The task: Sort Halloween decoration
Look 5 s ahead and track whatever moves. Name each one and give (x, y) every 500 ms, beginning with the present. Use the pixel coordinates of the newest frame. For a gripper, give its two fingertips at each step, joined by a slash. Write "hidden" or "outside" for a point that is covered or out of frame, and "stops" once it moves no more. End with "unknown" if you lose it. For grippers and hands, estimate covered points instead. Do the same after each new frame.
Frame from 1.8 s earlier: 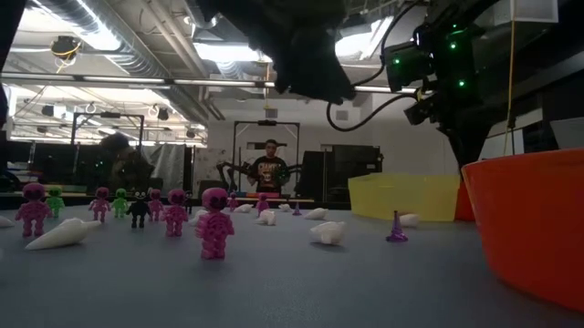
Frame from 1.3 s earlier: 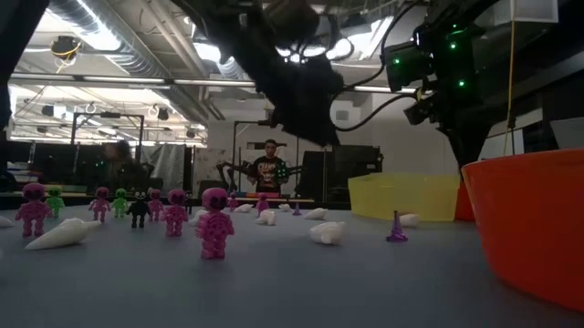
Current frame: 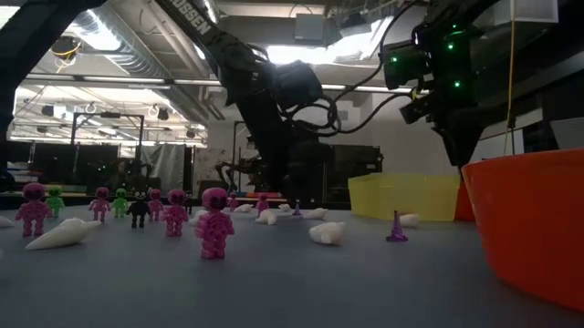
purple miniature witch hat: (297, 210) (297, 210) (297, 210) (295, 210) (294, 210) (294, 210) (294, 206) (303, 182) (329, 138) (360, 94) hidden
robot's left gripper: (296, 204)/(308, 205) (294, 206)/(306, 208) (293, 207)/(304, 208) (295, 207)/(301, 208) (298, 207)/(299, 208) (299, 207)/(299, 207) (299, 207)/(299, 207) (310, 177)/(310, 177) (334, 138)/(334, 138) (371, 84)/(371, 84) outside

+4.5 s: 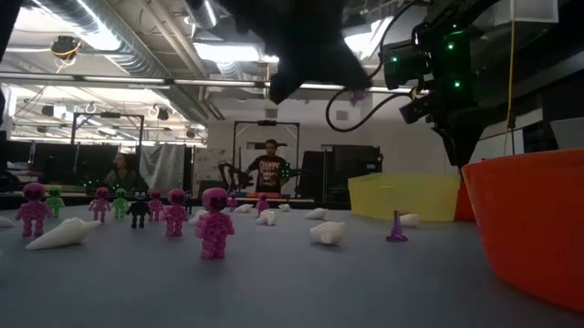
purple miniature witch hat: (360, 94) hidden hidden (570, 53) (560, 70) hidden hidden hidden hidden hidden hidden
robot's left gripper: (371, 84)/(371, 84) outside outside (582, 21)/(582, 21) (556, 49)/(565, 37) (536, 70)/(574, 22) (534, 61)/(572, 14) (479, 40)/outside (321, 123)/(330, 98) (255, 170)/(258, 156) (249, 177)/(252, 168)

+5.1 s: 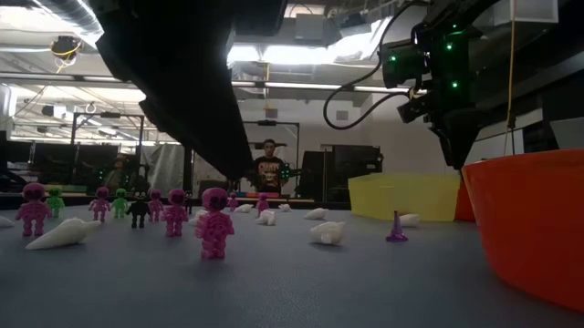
pink skeleton figurine: (214, 223) (214, 223) (214, 223) (214, 223) (214, 223) (214, 223) (212, 218) (262, 149) (316, 108) (349, 113) (376, 122)
robot's left gripper: (243, 181)/(246, 172) (223, 184)/(226, 174) (230, 181)/(235, 172) (231, 183)/(235, 175) (227, 212)/(232, 207) (228, 232)/(233, 232) (225, 235)/(225, 235) (274, 128)/(276, 126) (355, 108)/(356, 107) (372, 96)/(373, 95) (380, 132)/(381, 131)
robot's right gripper: (456, 172)/(450, 169) (456, 172)/(450, 169) (456, 172)/(450, 169) (456, 172)/(450, 169) (453, 173)/(447, 169) (453, 173)/(447, 170) (453, 173)/(447, 170) (466, 163)/(457, 161) (466, 133)/(458, 132) (463, 124)/(455, 127) (449, 121)/(442, 123)

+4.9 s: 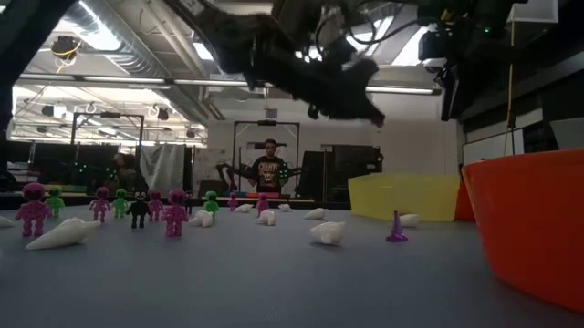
pink skeleton figurine: (376, 118) (378, 139) hidden hidden hidden hidden hidden hidden hidden hidden hidden
robot's left gripper: (380, 120)/(381, 119) (379, 156)/(381, 156) (376, 153)/(385, 153) (374, 153)/(387, 153) (374, 153)/(387, 152) (374, 152)/(387, 152) (370, 124)/(382, 121) (349, 82)/(357, 74) (273, 89)/(276, 74) (197, 97)/(195, 78) (155, 128)/(152, 118)
robot's right gripper: (450, 122)/(443, 124) (449, 121)/(442, 124) (449, 121)/(442, 124) (449, 121)/(442, 124) (449, 121)/(442, 124) (449, 121)/(442, 124) (449, 121)/(442, 124) (448, 118)/(440, 122) (441, 115)/(434, 120) (438, 114)/(432, 119) (433, 113)/(427, 117)

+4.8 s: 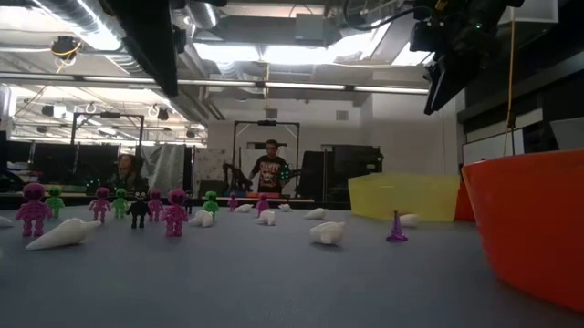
black cat figurine: (139, 210) (139, 210) (139, 210) (139, 210) (139, 210) (139, 209) (149, 198) (200, 151) (292, 72) (333, 28) (339, 5)
robot's left gripper: (176, 103)/(173, 86) (140, 169)/(136, 165) (137, 210)/(134, 210) (145, 215)/(145, 215) (145, 215)/(145, 215) (145, 215)/(145, 215) (146, 209)/(146, 209) (204, 158)/(204, 157) (307, 72)/(308, 71) (344, 3)/(345, 2) outside
robot's right gripper: (433, 113)/(427, 117) (433, 113)/(427, 117) (433, 113)/(427, 117) (433, 113)/(427, 117) (433, 113)/(427, 117) (433, 113)/(427, 117) (433, 113)/(427, 117) (409, 97)/(405, 103) (380, 51)/(377, 68) (356, 9)/(353, 35) outside/(347, 11)

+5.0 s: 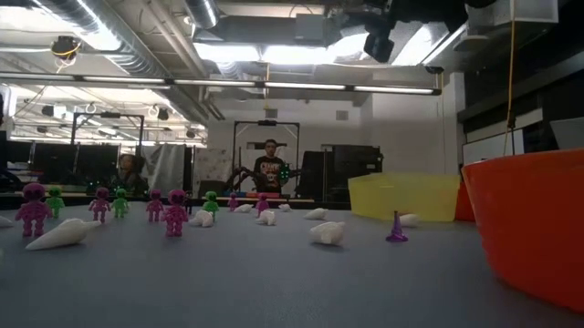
black cat figurine: (339, 5) (341, 4) (343, 3) (345, 2) (345, 2) (345, 3) (344, 6) (343, 9) (354, 43) (406, 112) (460, 144)
robot's left gripper: outside outside outside outside outside outside outside outside (340, 19)/(347, 20) (331, 54)/(336, 55) (306, 79)/(311, 72)
robot's right gripper: outside/(347, 11) outside outside outside outside outside outside outside (352, 25)/(352, 27) (412, 130)/(412, 130) (458, 142)/(457, 142)

